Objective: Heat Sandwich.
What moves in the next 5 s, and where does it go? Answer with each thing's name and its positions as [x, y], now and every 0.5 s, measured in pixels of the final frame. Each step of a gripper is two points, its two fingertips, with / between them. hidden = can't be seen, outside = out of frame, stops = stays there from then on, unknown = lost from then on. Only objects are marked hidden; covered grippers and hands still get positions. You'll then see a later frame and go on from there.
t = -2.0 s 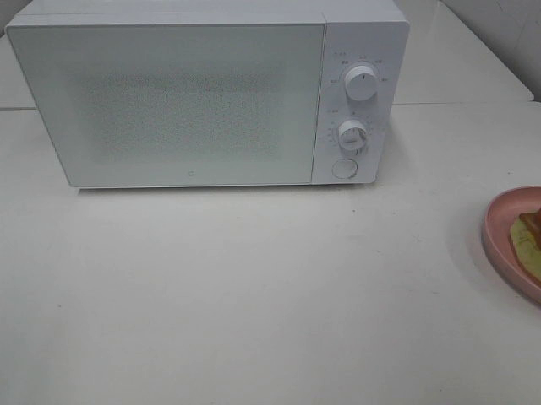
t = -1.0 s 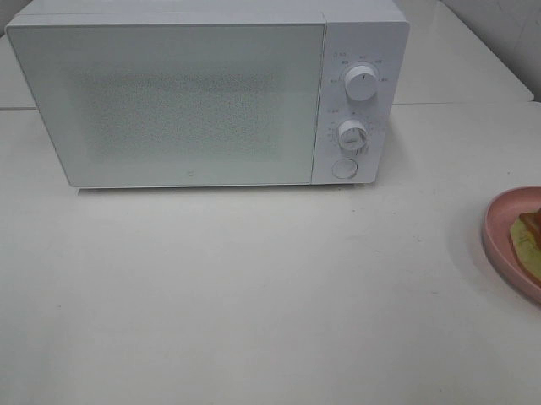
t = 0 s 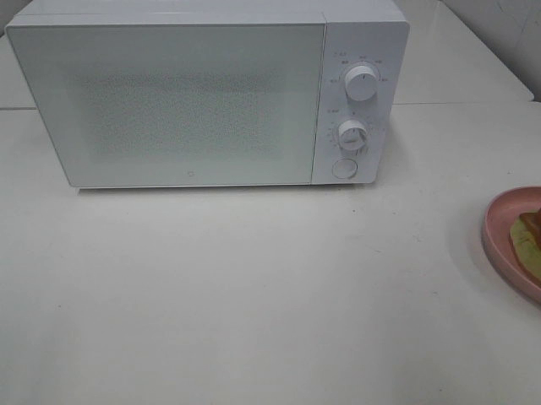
black robot gripper: outside outside outside [490, 137]/[487, 106] [455, 163]/[457, 128] [397, 207]/[408, 165] [377, 224]/[391, 180] [384, 200]/[395, 170] [400, 180]/[420, 230] [402, 207]/[407, 245] [399, 227]/[400, 234]

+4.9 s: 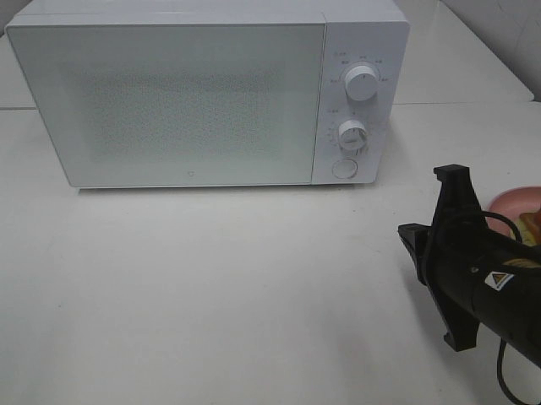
white microwave door: [179, 105] [179, 105] [179, 105] [179, 105] [179, 105] [179, 105] [179, 105] [172, 125] [124, 168] [91, 196] [85, 199]
black robot gripper: [400, 227]/[402, 234] [393, 229]/[395, 235] [371, 191]/[372, 197] [358, 178]/[359, 184] [347, 168]/[347, 173] [341, 166]/[341, 171] stops

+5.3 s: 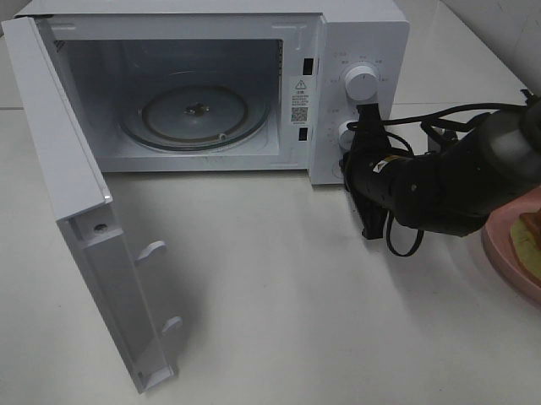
black robot gripper: [341, 161]/[342, 167] [342, 180]/[343, 186] [354, 210]/[358, 216] [397, 244]/[410, 246] [429, 264]/[456, 258] [452, 259]/[512, 241] [464, 264]/[532, 244] [465, 277]/[533, 259] [464, 287]/[527, 271] [488, 278]/[508, 267] [493, 275]/[504, 265]

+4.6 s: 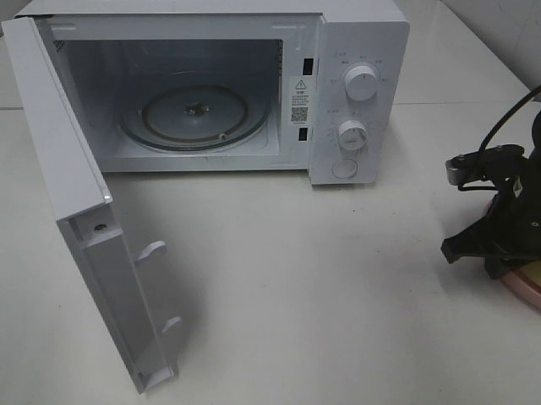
pink plate with sandwich: [537, 246] [537, 246] [537, 246] [537, 239] [537, 232] [534, 223] [525, 216] [502, 221] [480, 226] [431, 226] [396, 225]
black robot gripper: [493, 276]/[504, 267] [493, 274]/[504, 265] [493, 274]/[504, 265] [495, 272]/[506, 263] [498, 269]/[507, 261] [502, 269]/[511, 261] [503, 273]/[511, 264] [490, 286]/[496, 275] [478, 299]/[482, 287] [454, 305]/[457, 292] [437, 307]/[439, 293]

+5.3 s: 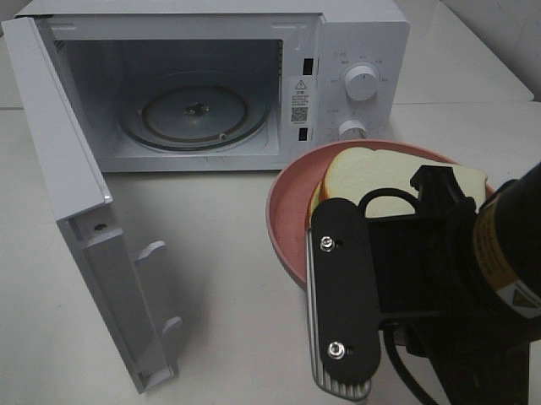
pink plate with sandwich: [387, 230] [358, 231] [327, 258] [335, 232] [343, 206] [326, 189] [283, 177] [243, 166] [216, 154] [198, 145] [193, 133]
black robot gripper: [431, 309]/[434, 295] [424, 297]/[423, 281] [406, 325]/[406, 309] [409, 292]/[409, 278] [413, 259]/[412, 246] [390, 237]/[389, 225] [337, 222]/[336, 209] [289, 208]/[288, 196] [257, 194]/[257, 183] [234, 183]/[233, 173] [221, 172]/[221, 163]

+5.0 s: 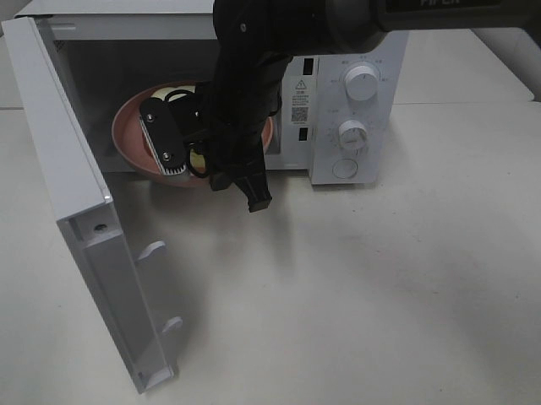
pink plate with sandwich: [193, 133] [196, 116] [197, 109] [198, 101] [202, 101] [207, 103] stops
black robot gripper: [221, 172]/[221, 163] [216, 154]/[216, 144] [215, 146]/[215, 137] [214, 139]/[214, 130] [216, 139]/[216, 125] [218, 141]/[218, 121] [220, 144]/[220, 114] [222, 147]/[223, 102] [226, 149]/[231, 84] [234, 151]/[243, 65] [242, 163]/[255, 61]

